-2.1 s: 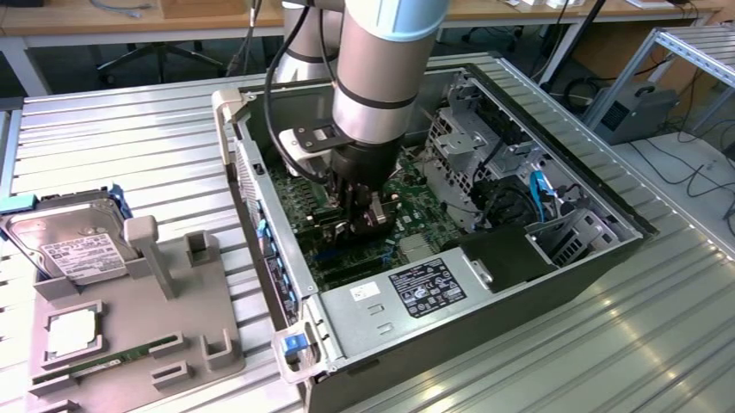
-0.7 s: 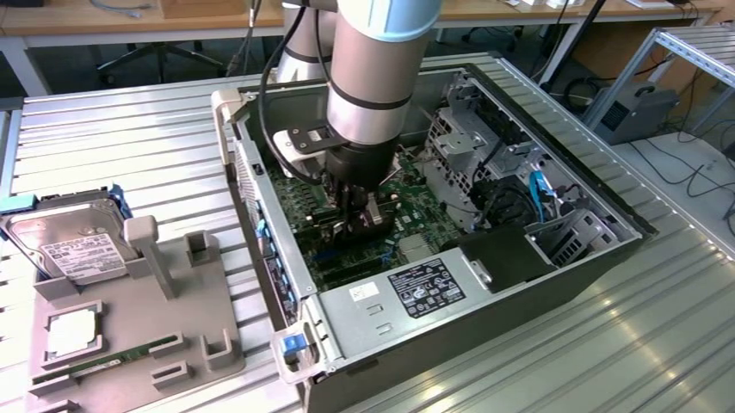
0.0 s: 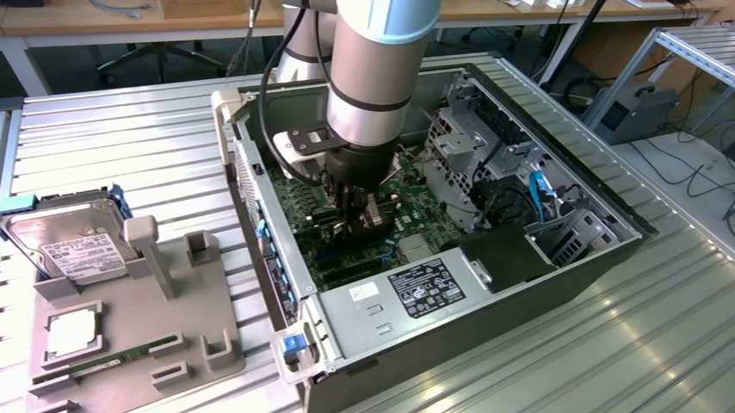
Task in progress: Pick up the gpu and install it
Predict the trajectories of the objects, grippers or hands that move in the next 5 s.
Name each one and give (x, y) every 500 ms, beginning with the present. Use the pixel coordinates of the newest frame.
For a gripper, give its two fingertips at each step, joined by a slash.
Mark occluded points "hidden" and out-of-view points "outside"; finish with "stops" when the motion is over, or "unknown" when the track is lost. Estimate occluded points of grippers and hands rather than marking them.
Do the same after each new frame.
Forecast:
gripper: (340, 223)/(345, 233) (340, 222)/(346, 234) (337, 215)/(349, 240) (334, 205)/(355, 245) (335, 196)/(357, 237) (337, 184)/(359, 226) (337, 181)/(360, 223) (339, 180)/(362, 222) stops

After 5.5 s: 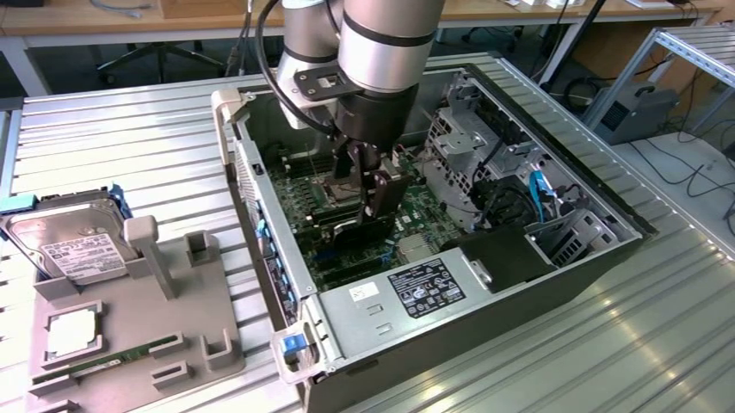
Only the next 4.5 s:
gripper: (342, 175)/(365, 217) (345, 184)/(361, 212) (349, 194)/(355, 204) (352, 199)/(352, 199) (352, 199)/(352, 199) (350, 206)/(350, 206) (349, 211)/(349, 211) stops

